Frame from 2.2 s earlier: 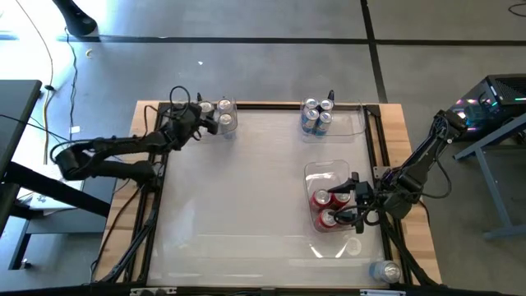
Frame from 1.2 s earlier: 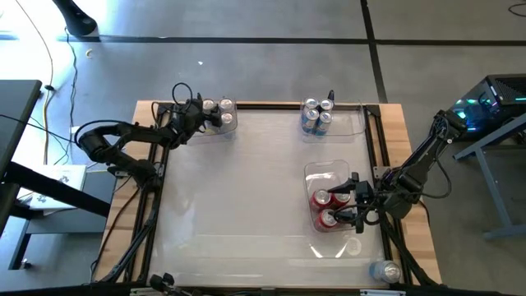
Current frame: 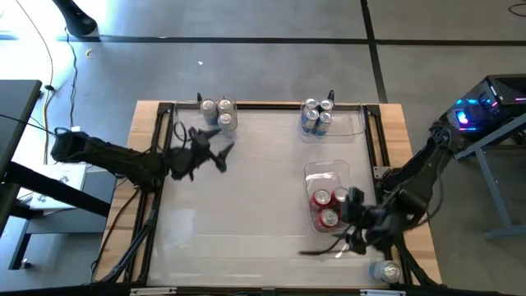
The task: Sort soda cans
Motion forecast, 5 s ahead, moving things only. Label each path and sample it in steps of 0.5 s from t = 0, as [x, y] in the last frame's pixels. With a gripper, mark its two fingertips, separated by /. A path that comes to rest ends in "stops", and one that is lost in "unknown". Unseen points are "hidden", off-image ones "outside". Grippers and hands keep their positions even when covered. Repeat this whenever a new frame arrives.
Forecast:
silver soda can: [385, 271] hidden hidden hidden hidden hidden hidden hidden hidden [279, 210] [279, 210]
robot's left gripper: [222, 128]/[234, 141] [231, 156]/[242, 172] [241, 161]/[252, 177] [241, 161]/[252, 177] [239, 163]/[251, 179] [226, 173]/[240, 189] [224, 176]/[237, 192] [223, 179]/[237, 195] [240, 204]/[247, 224] [275, 211]/[275, 232] [285, 202]/[275, 221]
robot's right gripper: [332, 234]/[333, 212] [370, 273]/[374, 251] [384, 279]/[388, 257] [382, 278]/[384, 260] [329, 261]/[328, 244] [289, 242]/[285, 224] [285, 223]/[282, 205] [281, 221]/[277, 199] [294, 217]/[287, 194] [309, 213]/[311, 189] [313, 222]/[316, 199]

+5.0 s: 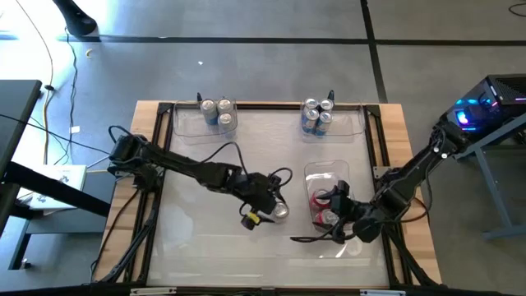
silver soda can: [279, 210] [279, 210] [282, 210] hidden [199, 122] hidden hidden hidden hidden [210, 126] [210, 126]
robot's left gripper: [285, 202]/[275, 221] [288, 203]/[278, 221] [287, 204]/[282, 220] [255, 154]/[263, 168] [190, 115]/[205, 118] [196, 115]/[210, 117] [201, 118]/[216, 121] [198, 114]/[215, 118] [229, 113]/[241, 121] [241, 117]/[253, 125] [234, 113]/[247, 118]

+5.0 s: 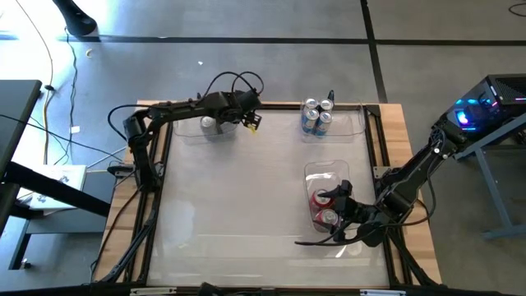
robot's left gripper: [234, 113]/[247, 118] [236, 114]/[247, 119] [235, 112]/[244, 116] [235, 111]/[244, 115] [234, 115]/[243, 120] [234, 118]/[243, 122] [236, 117]/[241, 120] [237, 119]/[237, 120] [242, 130]/[242, 130] [246, 120]/[247, 121] [235, 104]/[241, 107]

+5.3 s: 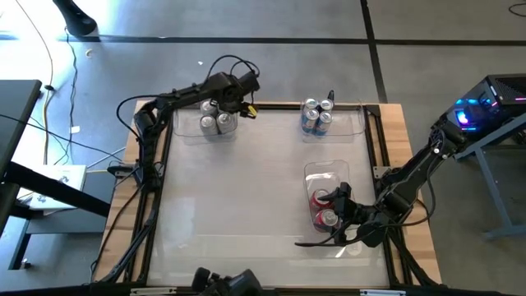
silver soda can: [210, 126] [210, 126] [216, 126] [224, 132] hidden [230, 147] [223, 148] stops
silver soda can: [210, 112] [210, 112] hidden hidden [255, 141] [252, 149] [241, 150] stops
silver soda can: [226, 123] [227, 124] [231, 131] [238, 145] [239, 160] [229, 166] [221, 166] stops
clear plastic bin: [205, 120] [207, 120] [215, 121] [229, 128] [244, 141] [242, 147] [231, 147] stops
robot's left gripper: [231, 110]/[241, 113] [236, 117]/[242, 118] [247, 126]/[247, 126] [258, 147]/[258, 147] [254, 175]/[254, 175] [242, 180]/[242, 180] [228, 177]/[228, 177] [229, 177]/[230, 181] [236, 176]/[238, 186] [247, 172]/[249, 183] [257, 182]/[261, 193]
robot's right gripper: [313, 224]/[317, 200] [314, 223]/[317, 199] [314, 223]/[317, 199] [314, 223]/[317, 199] [314, 224]/[317, 200] [314, 225]/[318, 201] [314, 225]/[317, 201] [314, 227]/[316, 203] [329, 239]/[326, 213] [344, 258]/[342, 232] [340, 243]/[339, 225]

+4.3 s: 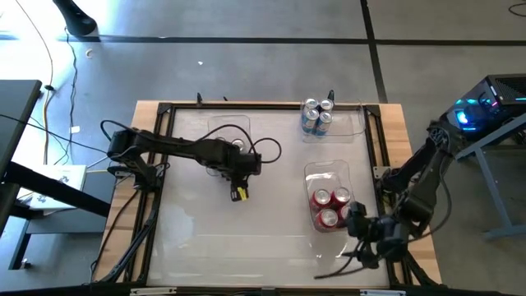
clear plastic bin: [331, 196] [331, 196] [331, 195] [328, 191] [312, 178] [292, 162] [277, 153] [272, 148] stops
red soda can: [320, 199] [320, 199] [320, 199] [317, 195] [301, 180] [282, 164] [266, 155] [262, 150] stops
red soda can: [339, 197] [339, 197] [339, 196] [336, 192] [320, 179] [300, 161] [285, 150] [281, 144] stops
red soda can: [326, 220] [326, 220] [326, 219] [321, 213] [303, 198] [283, 181] [269, 172] [264, 166] stops
red soda can: [346, 215] [346, 215] [346, 215] [341, 210] [323, 195] [306, 179] hidden hidden hidden [279, 159] [279, 159]
robot's left gripper: [242, 174]/[244, 184] [256, 177]/[258, 188] [257, 186]/[260, 197] [254, 189]/[257, 201] [242, 191]/[247, 202] [238, 196]/[244, 206] stops
robot's right gripper: [341, 254]/[337, 228] [342, 252]/[341, 229] [338, 238]/[338, 224] [328, 226]/[328, 226] [307, 212]/[307, 212] [288, 194]/[288, 194] [275, 185]/[275, 185] [270, 176]/[270, 176] [266, 174]/[266, 173] [265, 178]/[264, 170] [286, 174]/[286, 165]

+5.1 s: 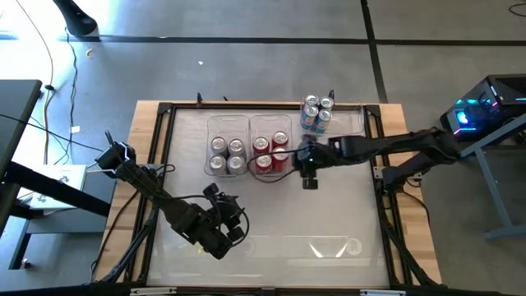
clear plastic bin: [331, 118] [331, 118] [331, 118] [331, 118] [331, 118] [331, 118] [331, 118] [333, 121] [333, 135] [331, 154] [330, 173]
blue soda can: [310, 106] [310, 106] [310, 106] [310, 106] [310, 106] [310, 106] [310, 106] [313, 108] [313, 123] [309, 146] [306, 169]
blue soda can: [325, 109] [325, 109] [325, 109] [325, 109] [325, 109] [325, 109] [325, 109] [327, 111] [327, 125] [324, 147] [321, 168]
blue soda can: [309, 117] [309, 117] [309, 117] [309, 117] [309, 117] [309, 117] [309, 117] [311, 118] [311, 134] [310, 159] [310, 183]
blue soda can: [322, 121] [322, 121] [322, 121] [322, 121] [322, 121] [322, 121] [322, 121] [323, 123] [324, 138] [324, 159] [325, 181]
robot's right gripper: [294, 169]/[294, 160] [301, 161]/[301, 161] [291, 163]/[291, 163] [287, 164]/[287, 164] [297, 161]/[297, 161] [328, 139]/[331, 134] [327, 140]/[331, 132] [326, 140]/[326, 139] [329, 158]/[329, 157] [332, 184]/[332, 184] [335, 197]/[334, 196]

